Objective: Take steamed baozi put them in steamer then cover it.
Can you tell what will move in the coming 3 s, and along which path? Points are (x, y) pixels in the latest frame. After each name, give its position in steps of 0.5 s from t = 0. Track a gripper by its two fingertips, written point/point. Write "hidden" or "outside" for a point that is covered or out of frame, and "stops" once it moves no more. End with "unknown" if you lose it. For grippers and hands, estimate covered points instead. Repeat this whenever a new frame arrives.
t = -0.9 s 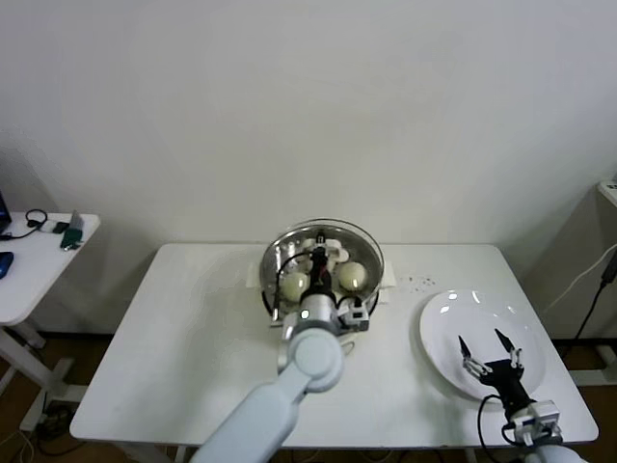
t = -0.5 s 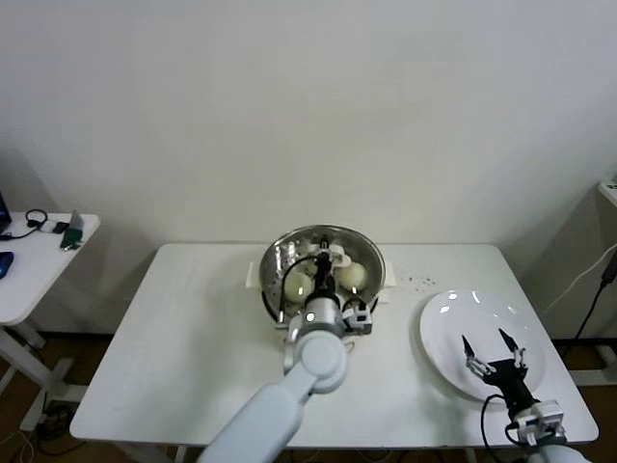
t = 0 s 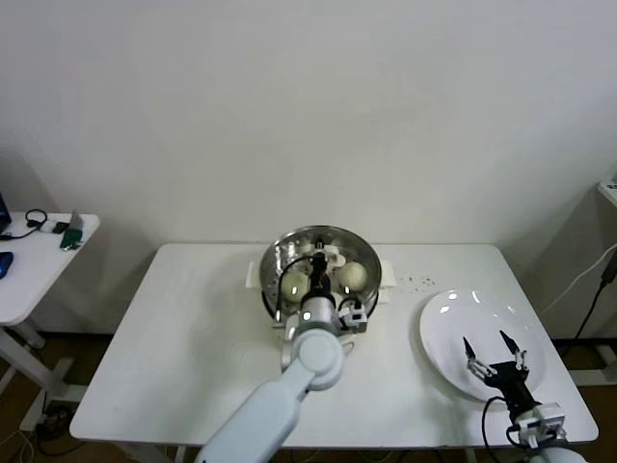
robot's left gripper: (321, 237)/(321, 239) (321, 238)/(321, 241) (323, 233)/(323, 245) (315, 228)/(317, 255) (299, 233)/(306, 261) (209, 245)/(237, 269) (161, 290)/(204, 300)

